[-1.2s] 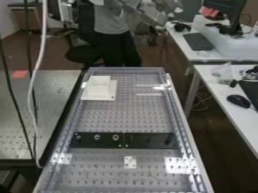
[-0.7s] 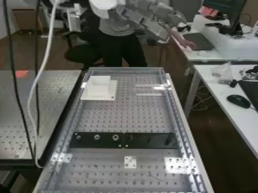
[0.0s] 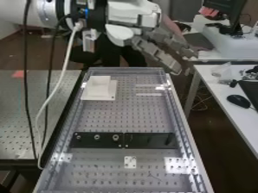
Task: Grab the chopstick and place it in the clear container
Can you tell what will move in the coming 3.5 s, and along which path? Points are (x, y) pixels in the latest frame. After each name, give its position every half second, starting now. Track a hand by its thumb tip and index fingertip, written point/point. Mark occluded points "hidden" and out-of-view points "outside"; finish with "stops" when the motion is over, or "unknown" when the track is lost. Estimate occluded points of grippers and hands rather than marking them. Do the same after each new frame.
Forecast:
grey and white robot hand: (178, 72)/(198, 55) (177, 79)/(196, 63) (178, 78)/(197, 63) (182, 75)/(200, 59) (186, 69)/(202, 52) (185, 66)/(202, 51) (185, 64)/(202, 49) (185, 62)/(202, 48)
human hand: (195, 53)/(203, 50) (198, 54)/(207, 50) (197, 52)/(206, 48) (192, 43)/(200, 41) outside outside outside outside

